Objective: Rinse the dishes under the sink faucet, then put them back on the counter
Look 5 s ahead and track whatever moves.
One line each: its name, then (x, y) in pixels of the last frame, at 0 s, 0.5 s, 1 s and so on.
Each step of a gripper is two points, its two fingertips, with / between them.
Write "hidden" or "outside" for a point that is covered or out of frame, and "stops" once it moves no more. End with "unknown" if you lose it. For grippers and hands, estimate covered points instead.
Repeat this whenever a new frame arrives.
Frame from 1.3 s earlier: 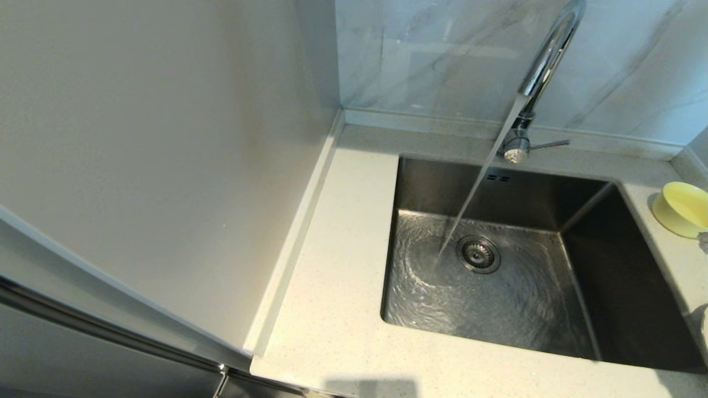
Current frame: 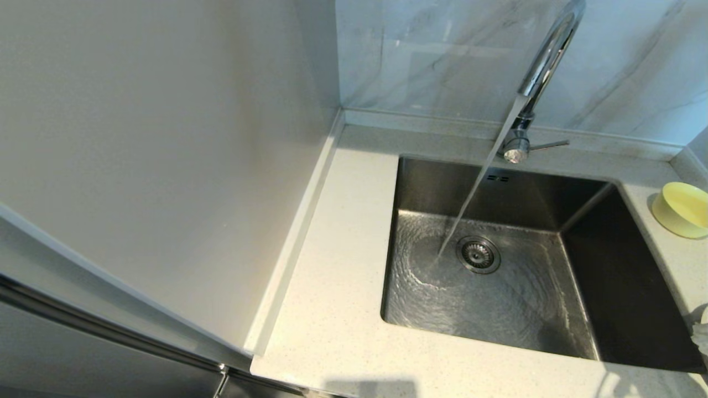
robot's right gripper: (703, 335)/(705, 336) (691, 345)/(692, 346) (628, 293)/(629, 294) (597, 229)/(598, 230) (582, 199)/(583, 200) (578, 177)/(579, 178) (569, 170)/(570, 170) (568, 156)/(569, 157) (559, 150)/(560, 150) (553, 142)/(554, 142) (564, 146)/(564, 146)

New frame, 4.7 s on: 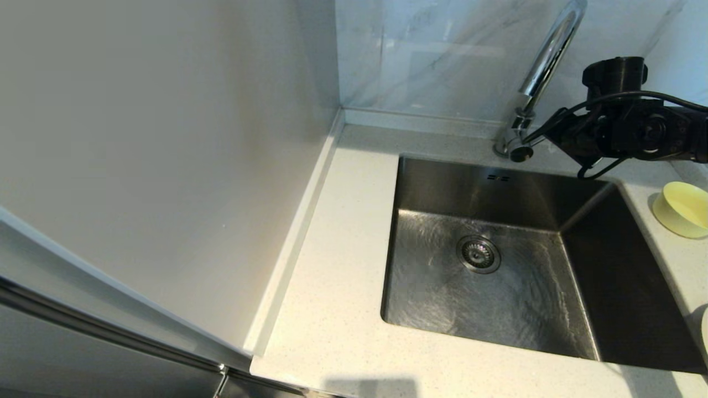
robot's right gripper: (554, 141)/(555, 142) (588, 151)/(589, 152) (689, 169)/(691, 169) outside outside outside outside stops

